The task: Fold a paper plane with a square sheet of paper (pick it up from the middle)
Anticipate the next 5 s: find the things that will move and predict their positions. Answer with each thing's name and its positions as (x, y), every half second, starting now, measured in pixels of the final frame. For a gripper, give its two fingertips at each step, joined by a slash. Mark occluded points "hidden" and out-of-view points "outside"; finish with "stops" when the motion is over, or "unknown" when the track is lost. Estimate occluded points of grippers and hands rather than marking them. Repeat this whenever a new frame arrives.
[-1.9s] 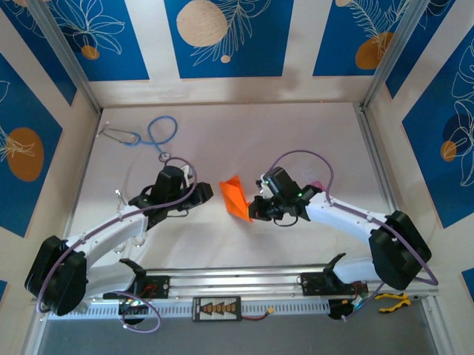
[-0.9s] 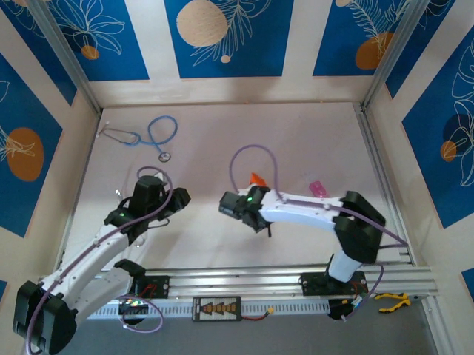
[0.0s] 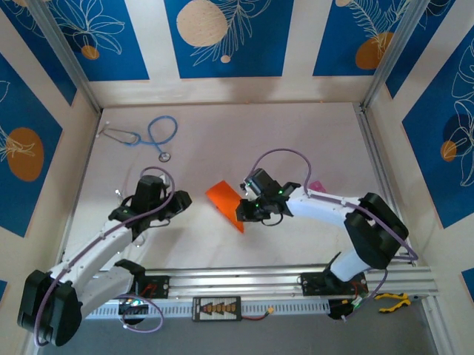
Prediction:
orange folded paper: (227, 204) (228, 206) (230, 212) (231, 215) (231, 217) (231, 218) (231, 218) (231, 218) (232, 217) (236, 212) (246, 209)
robot's left gripper: (183, 203)/(189, 199) (190, 205)/(193, 203) (208, 210)/(210, 209) (221, 209)/(222, 208) (222, 211)/(223, 211) (222, 213)/(222, 213) (222, 213)/(222, 213) (222, 213)/(222, 213) (222, 213)/(222, 213) (216, 204)/(220, 202) (217, 211)/(222, 211)
robot's right gripper: (239, 217)/(241, 217) (235, 218)/(235, 218) (234, 231)/(234, 232) (234, 219)/(235, 219) (241, 216)/(244, 217) (245, 216)/(251, 219) (241, 213)/(245, 216) (238, 209)/(241, 211) (238, 208)/(238, 209) (244, 204)/(244, 205) (253, 202)/(254, 202)

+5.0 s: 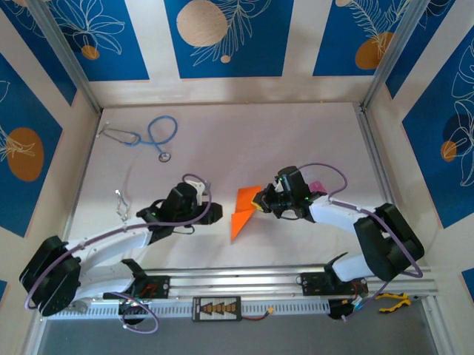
robot's left gripper: (216, 211)/(222, 211) (225, 213)/(231, 215) (228, 213)/(235, 216) (227, 213)/(235, 216) (230, 213)/(237, 217) (227, 214)/(235, 218) (232, 214)/(241, 220) (239, 228)/(248, 235) (239, 226)/(245, 231) stops

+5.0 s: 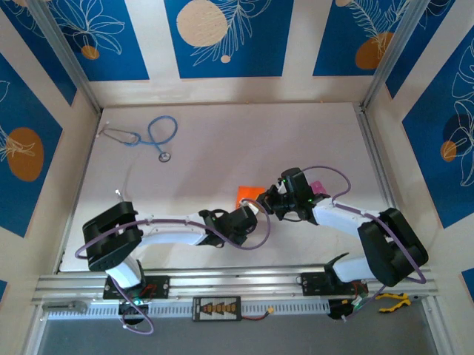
orange folded paper: (248, 208) (252, 210) (255, 212) (260, 212) (265, 212) (263, 212) stops
robot's left gripper: (238, 226)/(243, 230) (240, 227)/(241, 228) (245, 230)/(245, 230) (254, 233)/(254, 233) (260, 231)/(260, 231) (259, 231)/(260, 231) (258, 229)/(258, 229) (258, 229)/(259, 229) (256, 233)/(256, 233) (253, 237)/(253, 237) (249, 240)/(249, 240)
robot's right gripper: (256, 203)/(256, 203) (256, 204)/(257, 205) (269, 198)/(275, 205) (271, 207)/(276, 212) (269, 211)/(269, 211) (263, 213)/(264, 213) stops

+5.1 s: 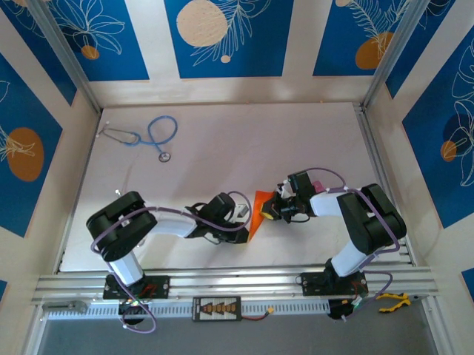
orange folded paper: (260, 211) (260, 211) (260, 211) (260, 211) (256, 213) (248, 221) stops
robot's left gripper: (248, 240)/(248, 240) (242, 240)/(245, 240) (261, 223)/(262, 223) (257, 229)/(258, 229) (250, 236)/(250, 236) (240, 246)/(240, 246) (239, 245)/(242, 245) (246, 224)/(251, 225) (246, 228)/(246, 228) stops
robot's right gripper: (261, 212)/(261, 212) (261, 212)/(261, 212) (261, 212)/(261, 212) (261, 212)/(261, 212) (261, 212)/(261, 212) (261, 212)/(261, 212) (261, 212)/(261, 212) (259, 212)/(260, 212) (261, 210)/(262, 210) (273, 195)/(273, 196) (253, 208)/(254, 208)

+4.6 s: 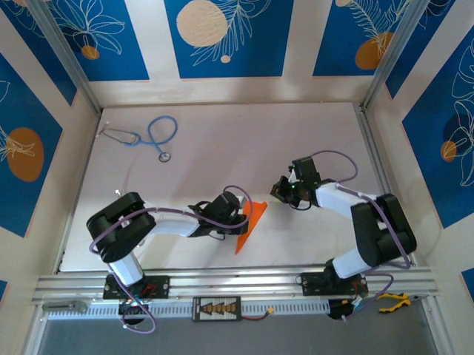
orange folded paper: (250, 222) (249, 222) (248, 222) (248, 222) (248, 221) (247, 221) (245, 221) (240, 221) (240, 220) (240, 220) (244, 215)
robot's left gripper: (246, 228)/(246, 228) (246, 228)/(246, 228) (242, 231)/(243, 231) (248, 239)/(250, 239) (241, 244)/(242, 245) (233, 249)/(234, 250) (223, 248)/(223, 248) (223, 234)/(228, 234) (231, 234)/(237, 233) (234, 233)/(238, 232) (241, 225)/(241, 225)
robot's right gripper: (272, 194)/(273, 194) (252, 213)/(252, 214) (256, 215)/(256, 215) (256, 215)/(256, 215) (256, 215)/(256, 215) (256, 215)/(256, 215) (255, 214)/(255, 215) (246, 204)/(247, 204) (253, 212)/(255, 213) (251, 216)/(253, 217) (248, 215)/(253, 217)

